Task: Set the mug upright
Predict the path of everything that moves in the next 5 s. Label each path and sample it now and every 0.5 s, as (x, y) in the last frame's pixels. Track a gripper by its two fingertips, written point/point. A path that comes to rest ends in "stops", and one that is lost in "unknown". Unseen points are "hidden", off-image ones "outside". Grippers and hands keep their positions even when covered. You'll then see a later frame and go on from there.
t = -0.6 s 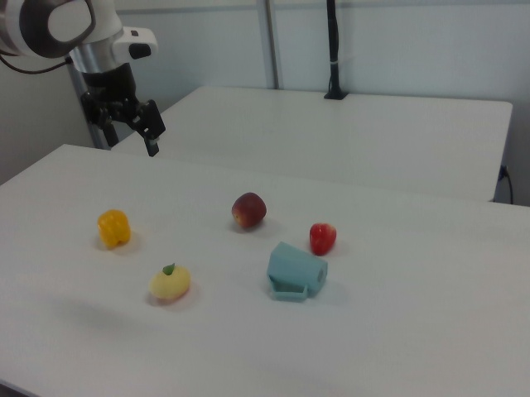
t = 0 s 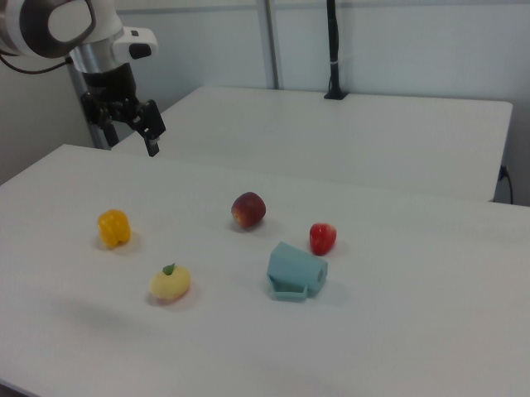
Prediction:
light blue mug: (296, 271) (296, 271) (296, 271) (296, 271) (296, 271) (296, 271) (297, 271) (297, 272) (298, 272) (289, 269) (273, 263)
gripper: (156, 155)/(119, 146) (156, 155)/(119, 146) (157, 155)/(120, 146) (163, 152)/(126, 143) (202, 163)/(168, 164) (243, 190)/(215, 196) (271, 225)/(247, 234) (301, 250)/(279, 261) (309, 264)/(294, 273) (309, 260)/(306, 262) (293, 260)/(291, 260)

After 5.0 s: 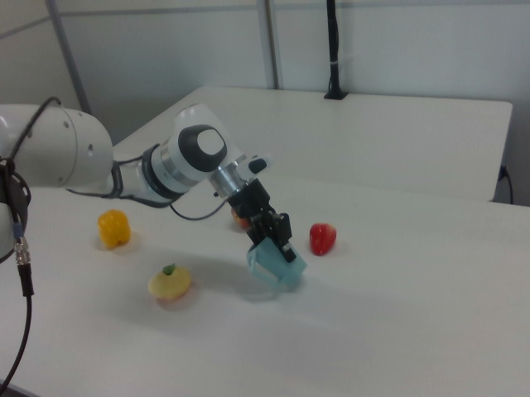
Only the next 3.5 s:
light blue mug: (276, 264) (238, 247) (200, 230) (184, 225) (183, 227) (182, 222) stops
gripper: (296, 261)/(294, 261) (246, 232)/(244, 232) (206, 230)/(204, 230) (201, 236)/(198, 235) (204, 234)/(193, 231) (205, 183)/(171, 174) (159, 137)/(126, 123) (123, 141)/(94, 124)

